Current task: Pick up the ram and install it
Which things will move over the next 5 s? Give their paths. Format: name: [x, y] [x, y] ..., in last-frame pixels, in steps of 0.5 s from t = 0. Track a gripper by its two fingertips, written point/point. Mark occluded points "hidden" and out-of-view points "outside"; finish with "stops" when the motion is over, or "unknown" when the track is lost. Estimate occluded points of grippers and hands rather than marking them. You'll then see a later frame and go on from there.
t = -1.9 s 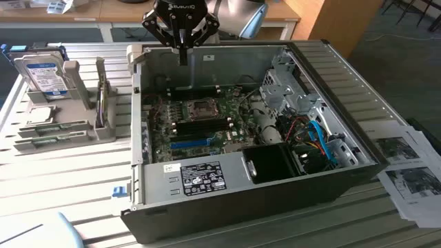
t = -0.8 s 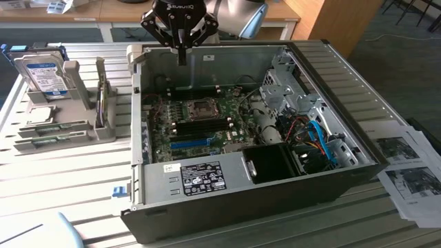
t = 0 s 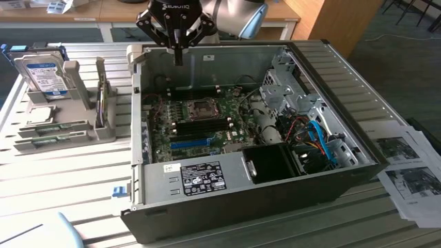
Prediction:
black Robotiq gripper: [177, 65]/[181, 65] [174, 65]/[178, 65] [170, 65]/[174, 65] [167, 65]/[171, 65] [163, 66]/[168, 66] [160, 66]/[164, 66] [157, 66]/[161, 66] [154, 66]/[158, 66] [150, 66]/[154, 66] [145, 67]/[149, 67] [141, 67]/[145, 67]

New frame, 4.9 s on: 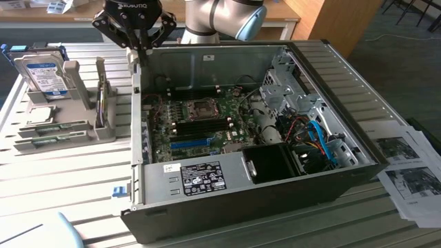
black Robotiq gripper: [142, 67]/[146, 67] [136, 67]/[141, 67] [131, 68]/[135, 67] [125, 68]/[129, 67] [118, 68]/[123, 68] [111, 69]/[116, 68] [104, 69]/[109, 68] [97, 69]/[102, 68] [90, 69]/[95, 69] [82, 70]/[88, 69] [74, 70]/[80, 69]

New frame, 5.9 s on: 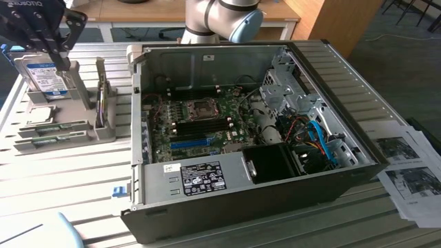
black Robotiq gripper: [60, 70]/[66, 70] [52, 71]/[58, 70] [44, 71]/[51, 71] [36, 72]/[43, 71] [28, 72]/[35, 72] [21, 73]/[28, 72] [14, 73]/[21, 72] [7, 74]/[14, 73] stops

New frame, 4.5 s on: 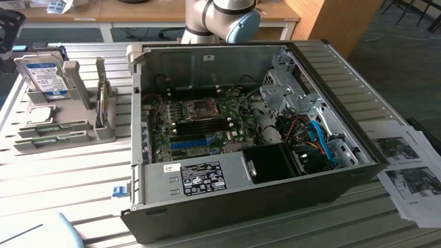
black Robotiq gripper: [4, 74]/[11, 73] [5, 73]/[12, 72] [7, 70]/[14, 69] [9, 67]/[16, 66] [10, 64]/[17, 64] [11, 63]/[18, 62] [12, 63]/[19, 62] [13, 63]/[19, 62] [14, 64]/[20, 63] [15, 66]/[22, 65] [16, 68]/[23, 67]

